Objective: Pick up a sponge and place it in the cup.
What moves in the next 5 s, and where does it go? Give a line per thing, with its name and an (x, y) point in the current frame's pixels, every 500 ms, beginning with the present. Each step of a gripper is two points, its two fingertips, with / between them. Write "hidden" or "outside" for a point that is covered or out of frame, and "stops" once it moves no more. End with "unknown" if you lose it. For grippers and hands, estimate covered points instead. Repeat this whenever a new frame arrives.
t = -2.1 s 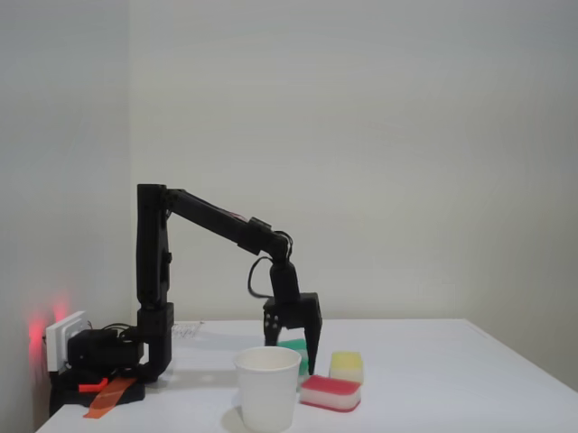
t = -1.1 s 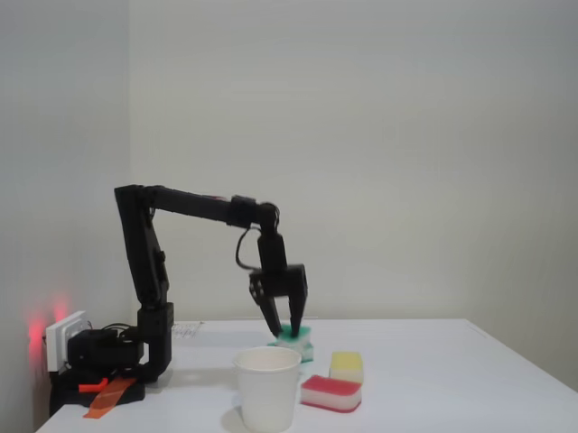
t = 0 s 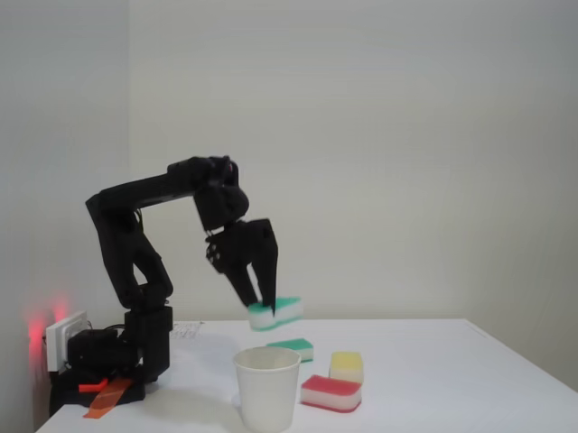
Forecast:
green and white sponge: (275, 313) (272, 337) (268, 360) (266, 379) stops
black robot gripper: (256, 311)/(273, 315) (260, 313)/(274, 314) (264, 314)/(275, 314) (263, 321)/(272, 320) (241, 354)/(249, 352) (230, 371)/(236, 368) (231, 368)/(238, 364) stops

